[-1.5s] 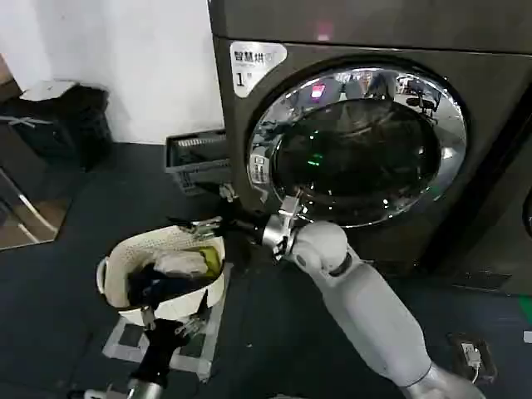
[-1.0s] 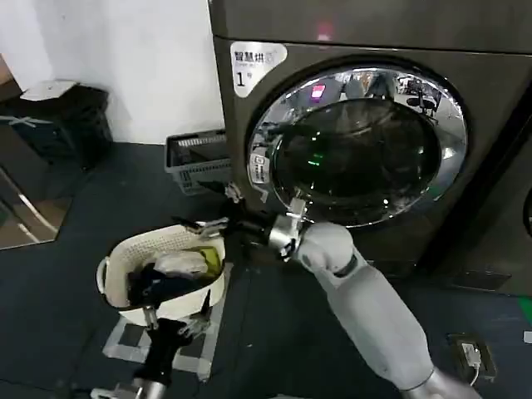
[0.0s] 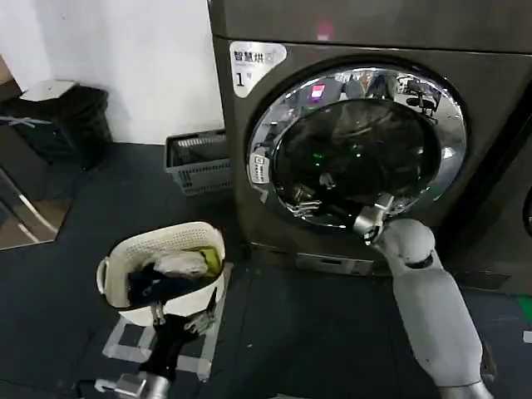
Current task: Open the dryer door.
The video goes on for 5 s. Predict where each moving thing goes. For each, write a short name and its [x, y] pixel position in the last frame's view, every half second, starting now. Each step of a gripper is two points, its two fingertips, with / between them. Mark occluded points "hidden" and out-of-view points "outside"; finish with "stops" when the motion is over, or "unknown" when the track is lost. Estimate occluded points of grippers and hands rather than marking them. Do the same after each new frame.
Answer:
round chrome-rimmed dryer door: [357, 147] [357, 147] [357, 148] [357, 151] [357, 157] [357, 163] [359, 170] [361, 175] [364, 179] [366, 182] [366, 183]
left gripper: [160, 285]/[217, 286] [166, 287]/[220, 289] [172, 289]/[224, 291] [173, 288]/[225, 290] [166, 281]/[223, 285] [169, 268]/[218, 278] [164, 247]/[204, 255] [163, 223]/[200, 235] [172, 195]/[205, 213] [204, 179]/[233, 200] [246, 172]/[271, 197]
right gripper: [300, 172]/[274, 196] [290, 170]/[265, 197] [280, 167]/[256, 199] [274, 173]/[254, 209] [276, 192]/[262, 234] [280, 208]/[273, 254] [286, 224]/[282, 269] [293, 236]/[290, 282] [300, 248]/[298, 294] [312, 253]/[309, 302] [348, 248]/[342, 293]

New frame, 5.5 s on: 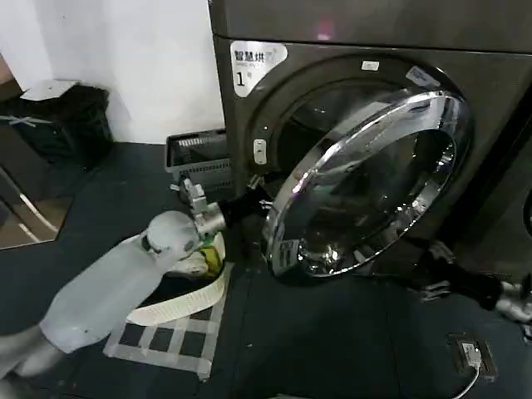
round chrome-rimmed dryer door: [368, 185] [375, 195] [387, 210] [430, 235] [471, 254] [493, 257] [511, 257] [528, 257] stops
left gripper: [283, 172]/[299, 202] [309, 188]/[318, 228] [330, 206]/[341, 249] [360, 223]/[376, 267] [393, 238]/[411, 282] [413, 242]/[433, 285] [426, 241]/[446, 281] [438, 240]/[460, 278] [438, 226]/[464, 264] [436, 208]/[467, 248] [433, 191]/[470, 233]
right gripper: [402, 238]/[391, 278] [482, 234]/[459, 263] outside outside outside outside outside outside outside outside outside

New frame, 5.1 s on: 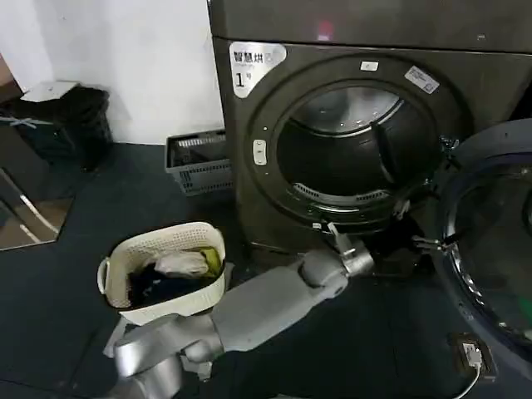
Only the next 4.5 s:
left gripper: [432, 188]/[471, 229] [409, 184]/[449, 225] [368, 188]/[403, 231] [306, 211]/[321, 251] [236, 215]/[247, 250] [185, 225]/[195, 261] [148, 238]/[159, 273] [127, 250]/[139, 285] [119, 259]/[128, 292] [111, 257]/[120, 289]

